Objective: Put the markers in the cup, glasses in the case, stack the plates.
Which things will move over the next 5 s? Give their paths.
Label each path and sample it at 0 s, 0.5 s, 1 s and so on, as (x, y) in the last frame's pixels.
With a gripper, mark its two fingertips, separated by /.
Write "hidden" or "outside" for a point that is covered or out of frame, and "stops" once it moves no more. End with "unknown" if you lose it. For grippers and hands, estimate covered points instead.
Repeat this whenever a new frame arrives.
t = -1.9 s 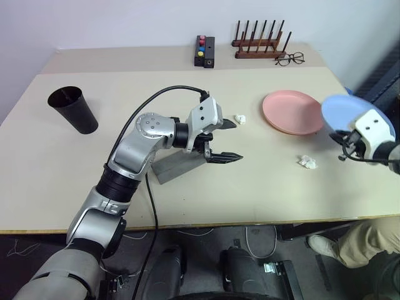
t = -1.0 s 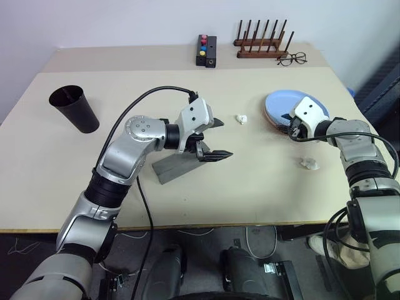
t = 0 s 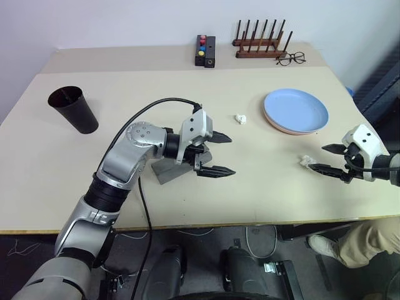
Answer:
larger crumpled white tissue: (308, 162) (308, 162) (304, 154) (298, 131) (292, 107) (281, 114) stops
left gripper: (232, 141)/(236, 172) (227, 139)/(232, 169) (226, 136)/(231, 167) (220, 126)/(229, 156) (214, 117)/(226, 144) (212, 114)/(227, 139) (196, 109)/(216, 128) (191, 109)/(213, 129) (190, 113)/(212, 134) (190, 117)/(211, 139) (192, 116)/(213, 138)
right gripper: (308, 165)/(321, 148) (296, 166)/(304, 155) (299, 151)/(301, 148) (293, 127)/(295, 123) (288, 103)/(290, 99) (270, 108)/(289, 94) (235, 119)/(252, 102) (227, 123)/(240, 110) (231, 121)/(238, 114) (234, 119)/(237, 117) (235, 115)/(245, 107)

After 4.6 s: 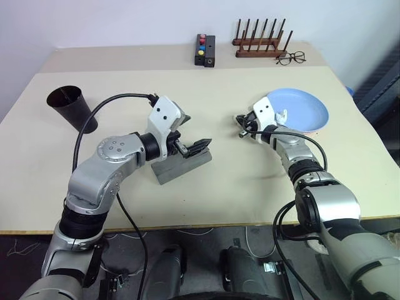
smaller crumpled white tissue: (239, 119) (239, 118) (240, 118) (240, 118) (241, 118) (241, 119) (243, 119) (239, 118) (244, 108) (272, 82) (295, 101)
left gripper: (191, 118)/(212, 139) (192, 116)/(213, 138) (194, 114)/(215, 136) (184, 119)/(206, 140) (174, 119)/(198, 139) (174, 120)/(198, 140) (175, 121)/(199, 141) (174, 121)/(199, 140) (178, 120)/(202, 140) (196, 125)/(217, 147) (203, 127)/(221, 152)
right gripper: (236, 119)/(238, 116) (235, 114)/(246, 105) (235, 109)/(255, 94) (223, 125)/(241, 111) (228, 123)/(240, 115) (238, 119)/(241, 116) (232, 122)/(246, 114) (240, 120)/(242, 118) (245, 111)/(248, 109) (274, 86)/(277, 83) (294, 103)/(300, 99)

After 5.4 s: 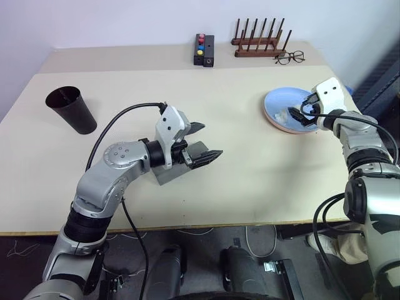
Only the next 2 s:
blue plate: (296, 109) (304, 111) stops
smaller crumpled white tissue: (298, 111) (304, 113) stops
left gripper: (205, 126)/(223, 151) (164, 122)/(185, 139) (142, 151)/(158, 174) (134, 161)/(153, 184) (134, 161)/(155, 183)
right gripper: (288, 107)/(308, 96) (268, 120)/(285, 101) (296, 158)/(311, 136) (303, 173)/(318, 151) (308, 177)/(323, 155)

